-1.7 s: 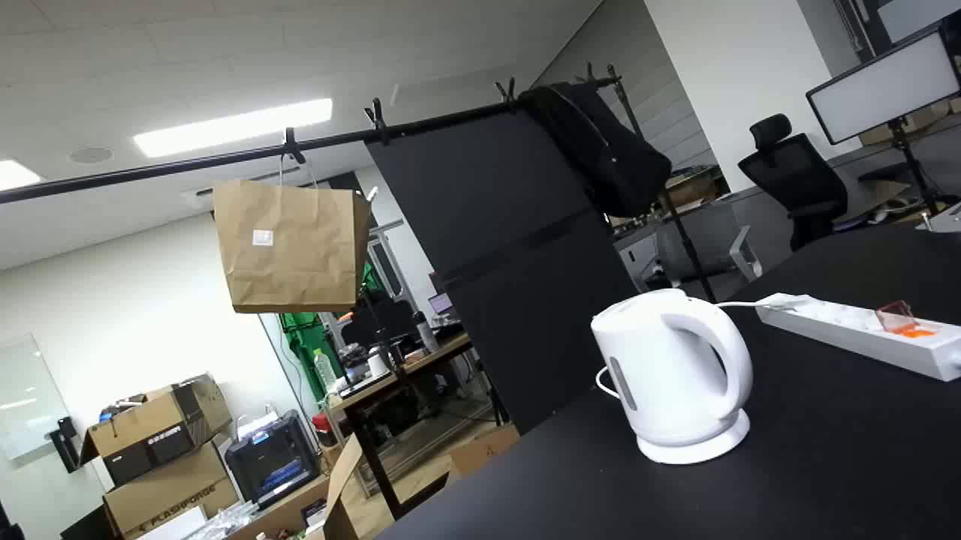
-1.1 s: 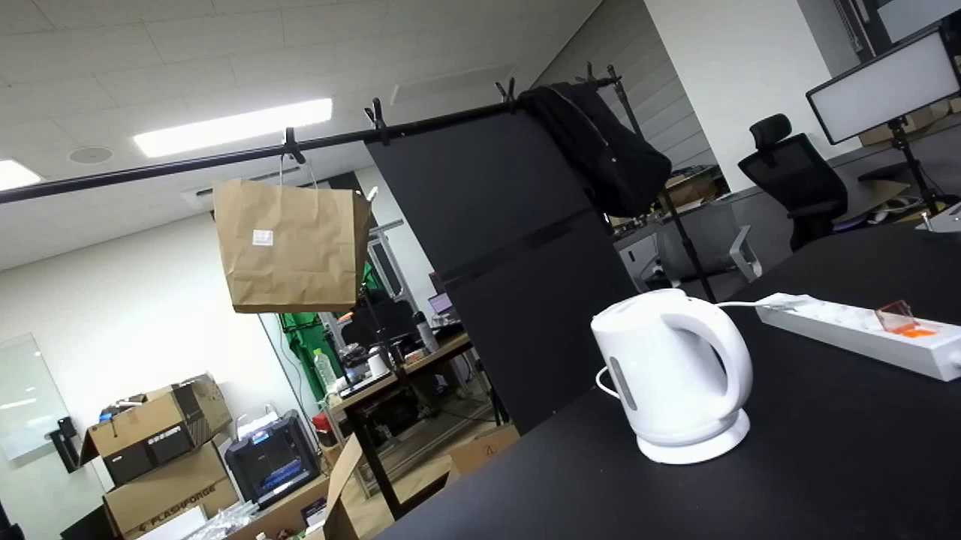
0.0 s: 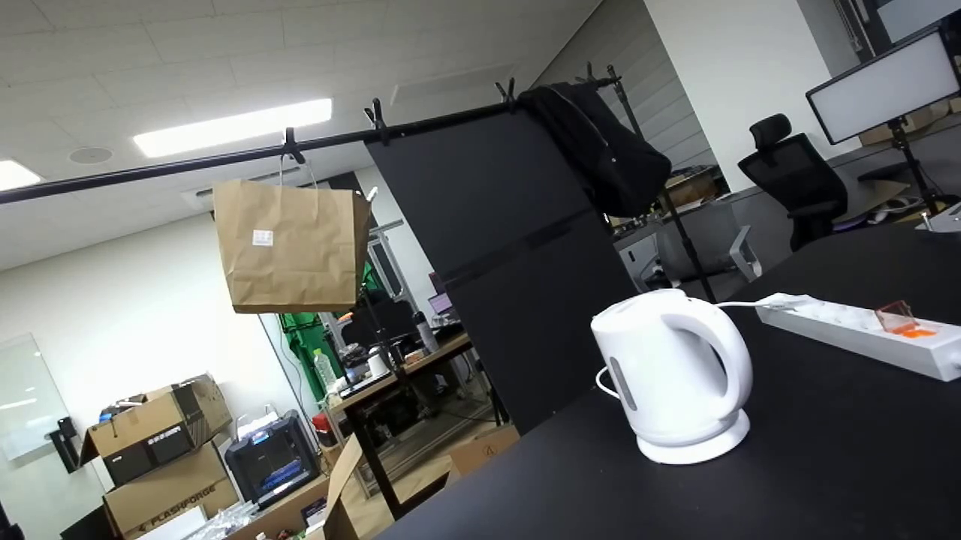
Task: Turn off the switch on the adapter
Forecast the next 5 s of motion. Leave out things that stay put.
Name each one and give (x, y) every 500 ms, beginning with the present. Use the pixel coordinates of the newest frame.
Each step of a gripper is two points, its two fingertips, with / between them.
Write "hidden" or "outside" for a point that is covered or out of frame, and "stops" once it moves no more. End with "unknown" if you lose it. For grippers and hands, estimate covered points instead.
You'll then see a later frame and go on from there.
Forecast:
black robot gripper: outside outside outside outside (837, 93)/(882, 79) (869, 161)/(887, 154) (880, 180)/(886, 177) (879, 182)/(885, 179) (883, 215)/(889, 212) (887, 248)/(893, 245) (891, 269)/(897, 266)

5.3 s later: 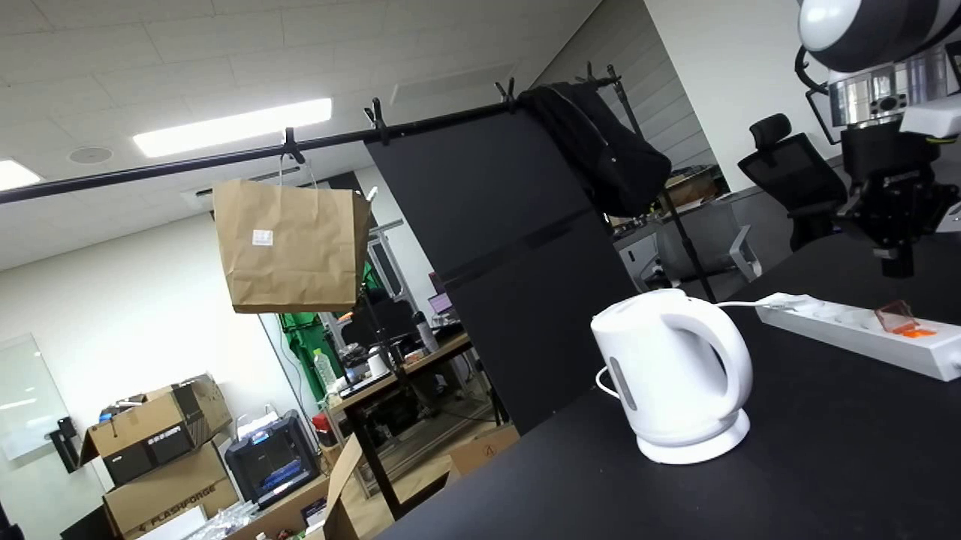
black robot gripper: (896, 276)/(902, 273) (906, 283)/(912, 280) (921, 302)/(927, 299) (923, 316)/(929, 313) (923, 326)/(929, 323) (917, 332)/(923, 329) (908, 336)/(914, 333) (907, 335)/(913, 332) (899, 333)/(905, 330) stops

